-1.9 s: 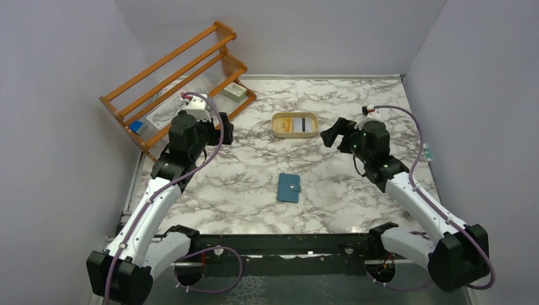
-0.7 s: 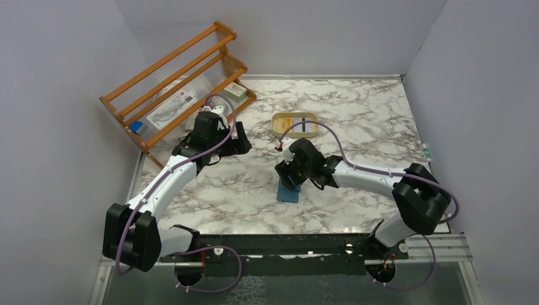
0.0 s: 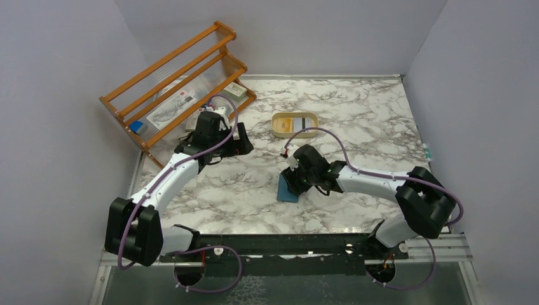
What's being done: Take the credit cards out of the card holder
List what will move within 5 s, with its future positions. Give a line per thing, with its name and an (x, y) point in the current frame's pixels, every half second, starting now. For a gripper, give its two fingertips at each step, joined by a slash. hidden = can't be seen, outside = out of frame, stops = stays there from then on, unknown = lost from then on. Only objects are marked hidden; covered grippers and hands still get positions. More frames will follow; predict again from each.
blue card holder: (289, 188) (287, 188) (286, 187) (277, 182) (275, 176) (277, 170) (270, 163) (259, 153) (263, 150) stops
robot's left gripper: (232, 149)/(253, 147) (233, 151)/(253, 149) (245, 167)/(264, 164) (265, 166)/(280, 163) (277, 158)/(280, 157) (278, 161)/(281, 159) (272, 153)/(272, 153) (258, 144)/(259, 144) (261, 137)/(261, 137) (265, 141)/(265, 141) (265, 141)/(265, 141)
robot's right gripper: (289, 190)/(298, 181) (289, 189)/(295, 183) (289, 186)/(290, 185) (281, 175)/(282, 175) (280, 174)/(280, 174) (283, 167)/(283, 167) (291, 162)/(291, 161) (293, 162)/(299, 150) (274, 164)/(284, 156) (270, 158)/(278, 152) (275, 153)/(278, 151)

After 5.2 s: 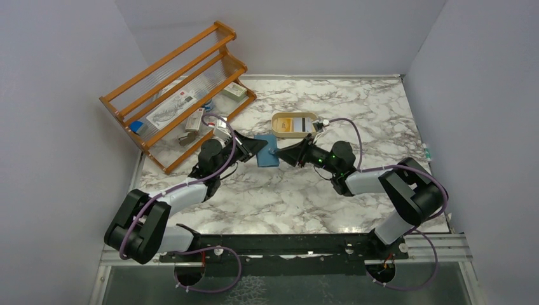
blue card holder: (267, 151) (268, 151) (268, 152) (268, 151) (269, 150) (277, 149) (287, 144) (289, 135) (289, 116) (290, 98) (289, 102)
robot's left gripper: (265, 141)/(265, 141) (265, 140)/(265, 140) (267, 142)/(267, 142) (266, 141)/(266, 141) (266, 140)/(266, 140) (266, 148)/(273, 141) (273, 151)/(278, 143) (275, 154)/(276, 142) (277, 130)/(272, 117) (287, 119)/(275, 108) (288, 112)/(283, 108)
robot's right gripper: (275, 153)/(279, 150) (272, 157)/(280, 151) (268, 152)/(273, 149) (276, 152)/(279, 152) (282, 151)/(282, 151) (289, 144)/(289, 144) (290, 145)/(290, 145) (292, 126)/(292, 126) (294, 100)/(294, 99) (294, 89)/(295, 88) (293, 94)/(293, 94)

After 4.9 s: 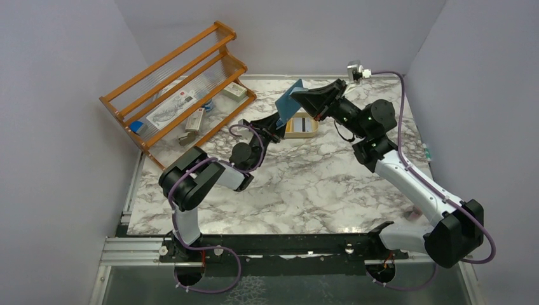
blue card holder: (289, 102) (290, 104) (291, 107) (293, 125) (292, 141) (291, 141) (279, 158) (269, 164) (268, 180) stops
robot's left gripper: (286, 112)/(283, 109) (295, 115)/(287, 108) (295, 113)/(293, 111) (294, 114)/(294, 114) (287, 134)/(287, 134) (284, 126)/(284, 126) (265, 136)/(265, 136) (255, 141)/(255, 141) (248, 166)/(248, 166) (246, 170)/(246, 170) (244, 172)/(244, 172)
robot's right gripper: (293, 92)/(293, 92) (292, 94)/(293, 94) (291, 98)/(291, 97) (294, 103)/(294, 103) (295, 139)/(295, 139) (292, 165)/(302, 157) (300, 155)/(313, 146) (286, 161)/(298, 159) (275, 160)/(283, 160) (272, 172)/(281, 173) (273, 177)/(284, 179)

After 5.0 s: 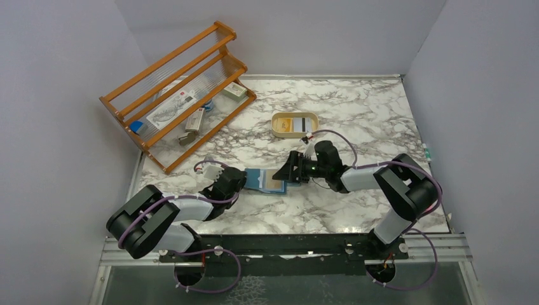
blue card holder: (265, 181) (264, 180) (264, 180) (264, 179) (264, 179) (264, 179) (260, 183) (257, 184) (256, 175) stops
robot's left gripper: (244, 172)/(244, 172) (243, 171)/(243, 171) (243, 171)/(243, 171) (243, 171)/(243, 171) (243, 172)/(243, 172) (243, 172)/(243, 172) (239, 175)/(239, 175) (237, 174)/(237, 174) (235, 163)/(235, 163) (238, 162)/(238, 162) (241, 159)/(241, 159)
robot's right gripper: (273, 177)/(284, 179) (275, 170)/(288, 170) (271, 176)/(285, 177) (269, 171)/(283, 170) (266, 177)/(279, 175) (259, 177)/(271, 175) (253, 181)/(261, 185) (251, 180)/(259, 187) (247, 177)/(257, 184) (251, 169)/(260, 173) (251, 165)/(259, 169)

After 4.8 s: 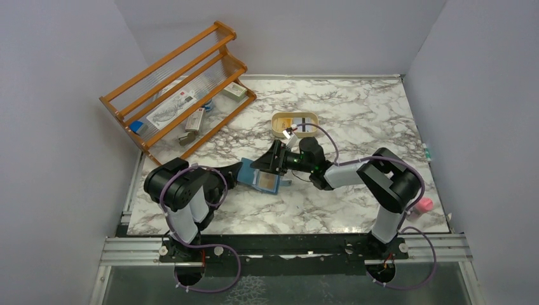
blue card holder: (259, 176) (258, 173) (256, 167) (255, 161) (255, 157) stops
robot's left gripper: (240, 161)/(240, 161) (241, 156)/(241, 156) (242, 150)/(242, 150) (239, 146)/(239, 146) stops
robot's right gripper: (251, 165)/(260, 168) (250, 163)/(258, 167) (249, 159)/(254, 164) (249, 157)/(251, 160) (247, 154)/(247, 157) (238, 152)/(240, 155) (237, 154)/(241, 157) (241, 155)/(243, 157) (247, 155)/(248, 156) (252, 154)/(253, 156) (255, 155)/(256, 156)

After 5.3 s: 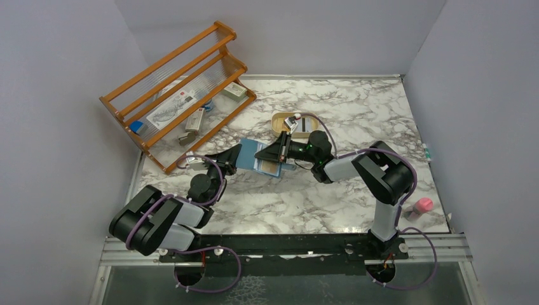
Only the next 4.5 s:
blue card holder: (259, 158) (259, 158) (250, 158) (244, 160) (242, 163) (241, 163) (241, 164) (243, 166) (247, 170) (262, 180)
silver credit card: (252, 155) (253, 156) (266, 157) (287, 124) (296, 124) (301, 126) stops
robot's left gripper: (239, 143)/(239, 143) (240, 144)/(240, 144) (237, 143)/(237, 143) (230, 145)/(230, 145) (229, 147)/(229, 147) (228, 148)/(228, 148) (228, 148)/(228, 148) (228, 150)/(228, 150) (230, 152)/(230, 152) (243, 165)/(243, 165)
robot's right gripper: (256, 154)/(256, 155) (260, 155)/(260, 155) (272, 159)/(272, 159) (296, 125)/(296, 125) (301, 123)/(301, 123) (307, 127)/(307, 127) (311, 119)/(311, 119) (310, 119)/(313, 121) (313, 101)/(323, 104) (268, 157)/(277, 157)

